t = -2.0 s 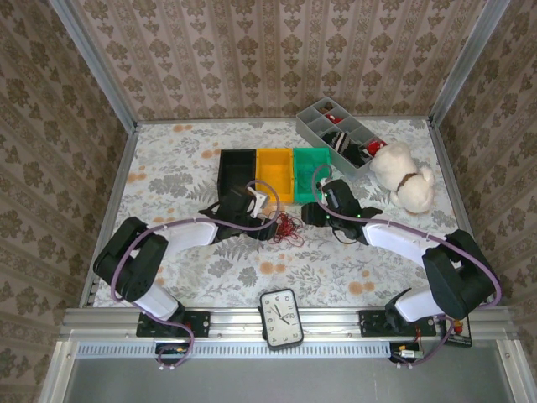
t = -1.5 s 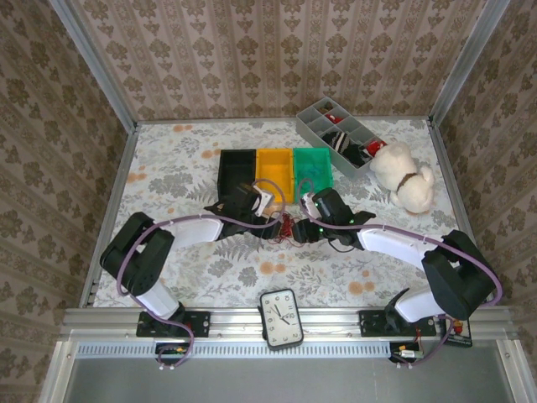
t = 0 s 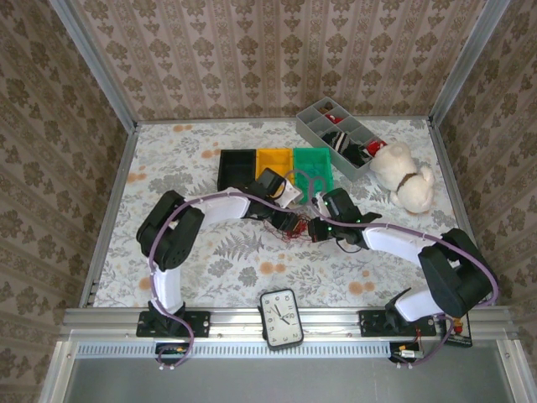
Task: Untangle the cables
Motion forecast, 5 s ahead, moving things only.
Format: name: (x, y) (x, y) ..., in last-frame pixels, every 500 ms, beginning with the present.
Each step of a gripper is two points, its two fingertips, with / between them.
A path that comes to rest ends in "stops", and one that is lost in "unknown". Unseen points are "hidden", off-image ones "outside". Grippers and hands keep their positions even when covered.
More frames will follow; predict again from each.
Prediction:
black cable: (294, 224) (296, 224) (298, 224) (299, 224) (299, 224) (300, 223) (300, 222) (301, 222) (304, 222) (320, 220) (343, 212)
red cable bundle: (294, 228) (297, 229) (299, 229) (300, 229) (300, 229) (303, 228) stops
robot's right gripper: (310, 228)/(310, 228) (315, 224)/(325, 224) (314, 223)/(319, 223) (306, 226)/(312, 226) (311, 224)/(311, 224) (379, 202)/(379, 202) (333, 218)/(342, 219) (316, 229)/(324, 230) (317, 226)/(317, 226) (349, 210)/(349, 210) (401, 206)/(401, 206)

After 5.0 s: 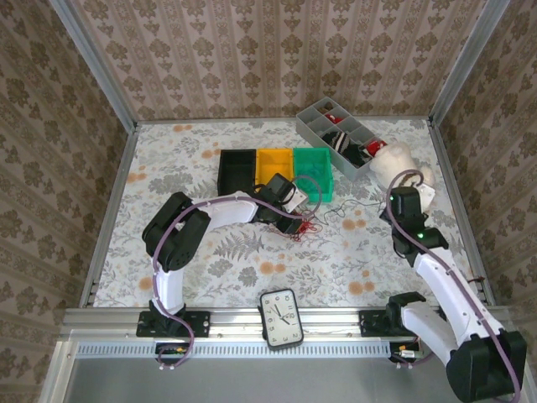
black cable: (343, 212) (364, 216) (360, 216) (343, 218) (322, 224) (314, 227) (314, 229) (318, 231) (332, 230) (363, 221) (369, 201)
black cable: (296, 229) (296, 229) (274, 229) (266, 230) (273, 233) stops
red cable: (297, 229) (297, 229) (272, 229) (264, 230) (269, 232) stops
red cable bundle: (305, 228) (305, 228) (281, 227) (273, 227) (279, 230) stops
robot's left gripper: (289, 220)/(295, 225) (288, 220)/(295, 226) (263, 221)/(271, 225) (237, 222)/(249, 225) (263, 225)/(273, 231) (264, 225)/(275, 231) stops
robot's right gripper: (401, 206)/(401, 206) (440, 211)/(440, 211) (446, 210)/(446, 211) (449, 207)/(449, 207) (374, 205)/(375, 205) (324, 227)/(330, 226) (307, 219)/(320, 219) (308, 227)/(321, 227) (317, 226)/(317, 226) (393, 192)/(393, 192) (383, 186)/(384, 186)

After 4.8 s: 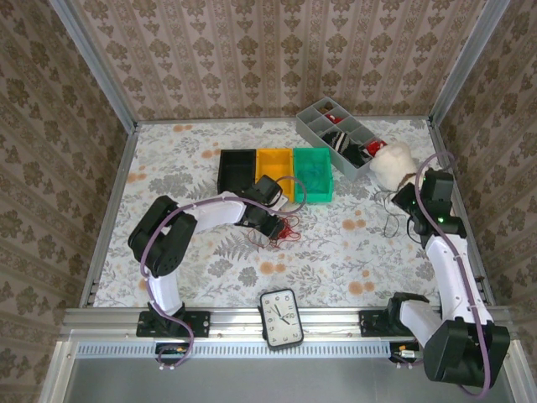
black cable: (388, 212) (341, 184) (293, 155) (274, 160) (274, 172) (275, 174) stops
black cable: (275, 233) (275, 233) (275, 233) (275, 233) (275, 233) (275, 233) (275, 233) (275, 233) (277, 233) (300, 226) (303, 225)
red cable: (272, 233) (273, 233) (273, 233) (274, 233) (274, 233) (274, 233) (274, 233) (274, 233) (274, 234) (298, 231) (300, 231)
red cable bundle: (282, 231) (282, 231) (282, 231) (282, 231) (282, 231) (282, 231) (282, 231) (282, 231) (282, 233) (306, 230) (308, 230)
robot's left gripper: (267, 224)/(277, 231) (264, 218)/(278, 228) (218, 191)/(238, 193) (204, 199)/(224, 198) (206, 200)/(226, 199) (218, 202)/(238, 203) (220, 209)/(239, 211) (220, 210)/(239, 212) (222, 211)/(240, 213) (254, 212)/(270, 219) (282, 211)/(294, 222)
robot's right gripper: (404, 192)/(404, 192) (355, 146)/(355, 146) (294, 120)/(294, 120) (282, 132)/(282, 132) (280, 157)/(281, 157) (280, 171)/(293, 170) (267, 219)/(278, 213) (270, 220)/(281, 214) (276, 219)/(276, 218) (303, 209)/(303, 209) (304, 202)/(304, 202)

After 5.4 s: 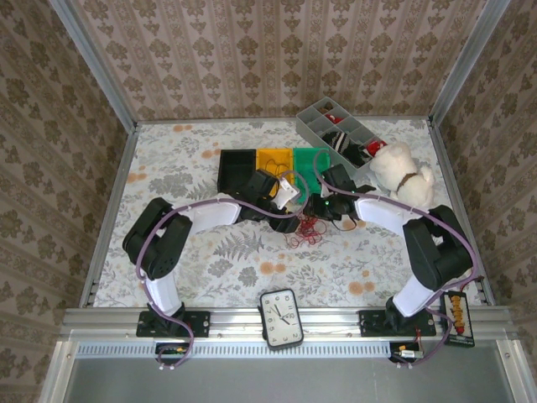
black cable: (305, 225) (302, 227) (302, 228) (302, 228) (302, 228) (304, 226) (307, 219) (312, 212) (316, 206) (331, 192) (333, 180)
robot's left gripper: (289, 215)/(298, 224) (275, 210)/(286, 217) (261, 206)/(274, 212) (260, 207)/(273, 212) (260, 207)/(273, 212) (262, 208)/(275, 214) (283, 207)/(294, 218) (298, 209)/(308, 221) (300, 210)/(310, 221) (297, 213)/(307, 224) (292, 216)/(302, 228)
robot's right gripper: (305, 211)/(313, 212) (306, 219)/(317, 218) (290, 235)/(298, 231) (292, 235)/(300, 231) (297, 237)/(298, 236) (302, 208)/(302, 208) (305, 201)/(305, 201) (323, 177)/(323, 177) (325, 167)/(325, 167) (346, 138)/(346, 138) (352, 109)/(352, 109)

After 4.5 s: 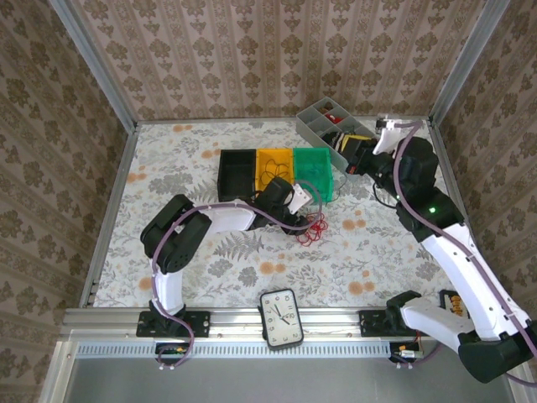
black cable: (331, 192) (333, 180) (321, 175) (300, 177) (279, 178) (274, 177) stops
red cable: (305, 228) (303, 227) (303, 226) (302, 226) (301, 225) (301, 225) (301, 225) (294, 217) (286, 210) (279, 202) (240, 161)
robot's left gripper: (297, 213)/(307, 224) (291, 216)/(302, 228) (237, 174)/(256, 176) (204, 199)/(222, 194) (212, 197)/(231, 193) (241, 196)/(258, 197) (274, 205)/(287, 212) (282, 221)/(289, 226) (284, 220)/(284, 220) (253, 184)/(254, 184) (213, 155)/(213, 155)
robot's right gripper: (347, 138)/(347, 138) (351, 109)/(351, 109) (296, 106)/(296, 106) (272, 133)/(272, 133) (267, 161)/(278, 162) (295, 179)/(308, 178) (315, 215)/(326, 215) (313, 223)/(323, 223) (313, 227)/(323, 226) (319, 228)/(329, 228) (321, 227)/(331, 228)

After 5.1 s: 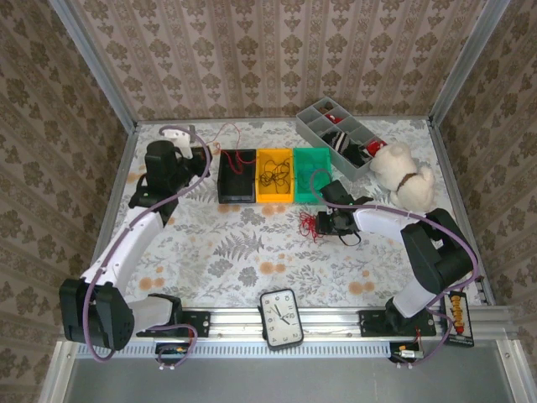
red cable: (232, 153) (235, 159) (239, 165) (236, 168) stops
red cable bundle: (313, 227) (314, 227) (315, 227) (315, 228) (316, 228) (319, 229) (321, 228) stops
robot's left gripper: (208, 148)/(208, 148) (212, 151)/(213, 151) (227, 157)/(227, 157) (229, 155)/(247, 157) (291, 214)/(300, 222) (304, 221)/(309, 226) (304, 220)/(311, 227) (304, 221)/(311, 229) (310, 217)/(316, 225) (302, 212)/(310, 220) (303, 209)/(311, 217)
robot's right gripper: (321, 227)/(331, 228) (322, 228)/(331, 228) (322, 228)/(332, 228) (322, 229)/(332, 229) (323, 229)/(332, 229) (323, 228)/(333, 229) (326, 219)/(334, 222) (327, 217)/(334, 221) (326, 214)/(333, 218) (330, 205)/(338, 209) (328, 222)/(338, 225)

